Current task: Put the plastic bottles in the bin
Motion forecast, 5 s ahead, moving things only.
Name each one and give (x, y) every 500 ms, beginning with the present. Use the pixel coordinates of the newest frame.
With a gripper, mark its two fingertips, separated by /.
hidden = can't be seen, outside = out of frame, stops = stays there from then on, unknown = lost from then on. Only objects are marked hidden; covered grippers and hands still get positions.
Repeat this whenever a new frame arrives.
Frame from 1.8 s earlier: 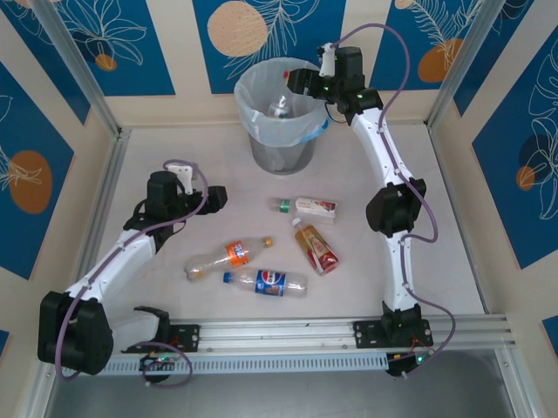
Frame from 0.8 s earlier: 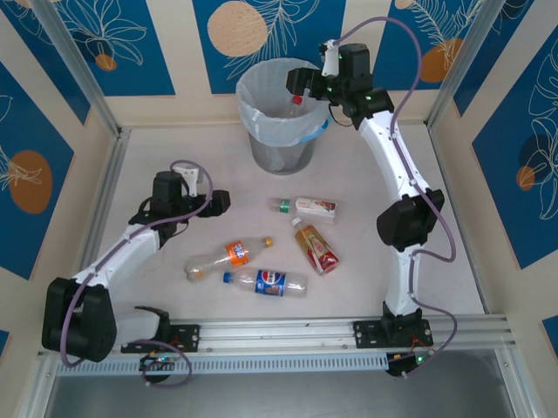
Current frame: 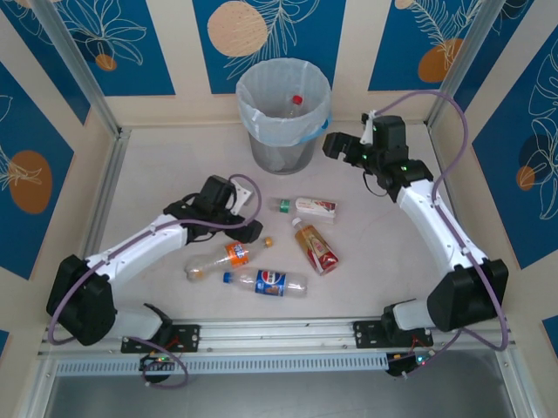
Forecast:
clear bottle with orange label: (225, 258) (225, 258) (225, 257) (223, 252) (219, 243) (216, 234) (217, 220) (221, 207) (233, 182) (255, 143) (263, 115)
robot's left gripper: (230, 213)/(256, 227) (249, 227)/(268, 249) (262, 232)/(271, 249) (263, 231)/(267, 241) (262, 226)/(265, 234) (254, 204)/(258, 211) (237, 177)/(244, 181) (224, 159)/(233, 161) (224, 134)/(231, 134) (233, 90)/(239, 87) (244, 44)/(249, 40)
robot's right gripper: (329, 141)/(358, 148) (347, 154)/(374, 165) (350, 155)/(376, 167) (352, 154)/(378, 167) (353, 155)/(379, 167) (353, 154)/(379, 168) (353, 156)/(379, 169) (351, 156)/(376, 171) (351, 155)/(375, 169) (351, 158)/(375, 173) (354, 160)/(379, 174)

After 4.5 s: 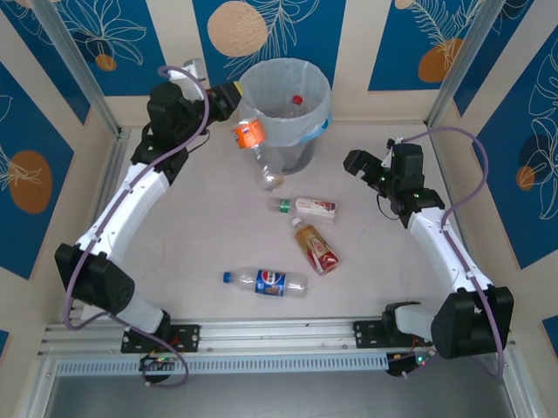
clear bottle with orange label: (255, 143) (263, 115) (271, 88) (271, 98) (270, 111) stops
robot's left gripper: (233, 89)/(239, 87) (244, 43)/(249, 39) (237, 12)/(243, 8) (239, 43)/(260, 37) (238, 54)/(266, 48) (240, 57)/(270, 53) (228, 98)/(258, 97) (208, 135)/(239, 133) (192, 157)/(223, 152) (183, 169)/(215, 163) (180, 173)/(211, 165)
robot's right gripper: (351, 158)/(376, 173) (354, 160)/(379, 174) (359, 166)/(384, 180) (360, 168)/(385, 182) (359, 169)/(384, 183) (350, 174)/(376, 185) (319, 202)/(344, 194) (319, 213)/(336, 195) (323, 220)/(334, 199) (318, 222)/(325, 201) (316, 221)/(322, 204)

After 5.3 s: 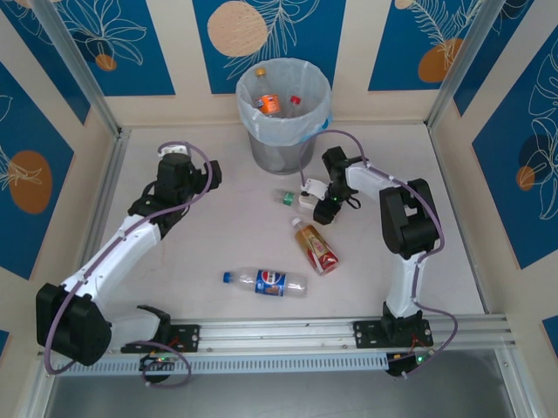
clear bottle with green neck band: (309, 206) (320, 205) (331, 201) (336, 192) (335, 167) (329, 126) (308, 80) (292, 88) (281, 100) (276, 114) (274, 118)
robot's left gripper: (179, 174)/(211, 166) (180, 176)/(211, 168) (181, 178)/(212, 169) (184, 179)/(214, 171) (184, 179)/(214, 171) (184, 183)/(214, 174) (180, 188)/(210, 177) (177, 197)/(206, 185) (185, 227)/(211, 209) (207, 258)/(232, 237) (214, 264)/(239, 244)
robot's right gripper: (319, 219)/(325, 206) (331, 219)/(338, 208) (338, 217)/(347, 206) (340, 209)/(350, 199) (338, 188)/(349, 178) (326, 146)/(337, 135) (304, 95)/(316, 85) (296, 82)/(311, 72) (285, 86)/(311, 71) (307, 127)/(336, 116) (292, 225)/(311, 204)

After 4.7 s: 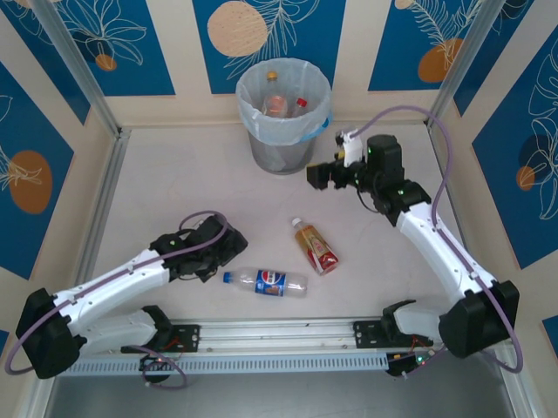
Pepsi bottle with blue cap: (267, 282) (267, 282) (267, 282) (267, 274) (266, 253) (278, 204) (284, 159) (287, 117) (291, 75) (286, 87) (282, 99)
robot's left gripper: (215, 266)/(239, 245) (207, 250)/(232, 230) (188, 229)/(212, 208) (182, 228)/(206, 207) (182, 214)/(208, 196) (170, 206)/(195, 187) (173, 211)/(197, 192) (173, 213)/(198, 193) (173, 215)/(197, 196) (176, 216)/(200, 198) (183, 210)/(208, 195)
robot's right gripper: (308, 167)/(334, 155) (278, 261)/(289, 234) (271, 295)/(271, 266) (268, 286)/(268, 268) (265, 267)/(266, 254) (270, 213)/(273, 203) (286, 132)/(292, 123) (295, 65)/(304, 59) (285, 74)/(307, 61) (303, 96)/(332, 87) (305, 203)/(332, 197)

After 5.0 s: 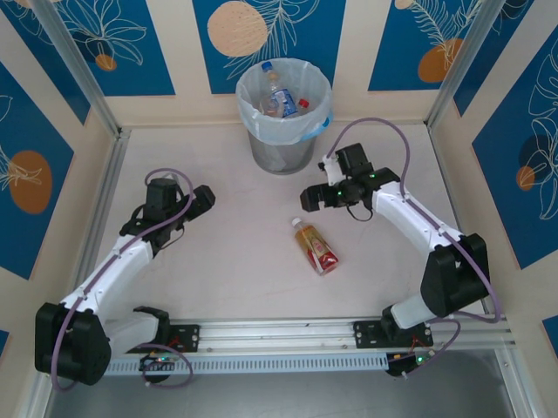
tea bottle with red and gold label: (316, 247) (316, 247) (316, 246) (316, 246) (324, 217) (323, 168) (315, 138) (306, 114) (296, 91) stops
robot's left gripper: (183, 210)/(208, 195) (183, 212)/(208, 197) (184, 213)/(209, 198) (182, 207)/(208, 193) (182, 208)/(208, 194) (183, 209)/(209, 195) (181, 209)/(207, 195) (176, 208)/(203, 193) (151, 197)/(182, 186) (146, 204)/(176, 196) (163, 200)/(192, 200)
robot's right gripper: (305, 202)/(332, 196) (295, 244)/(322, 233) (304, 253)/(325, 244) (308, 251)/(325, 243) (314, 220)/(331, 218) (313, 176)/(327, 175) (309, 88)/(324, 84) (298, 67)/(318, 62) (313, 90)/(343, 81) (363, 177)/(393, 180) (362, 199)/(390, 202)

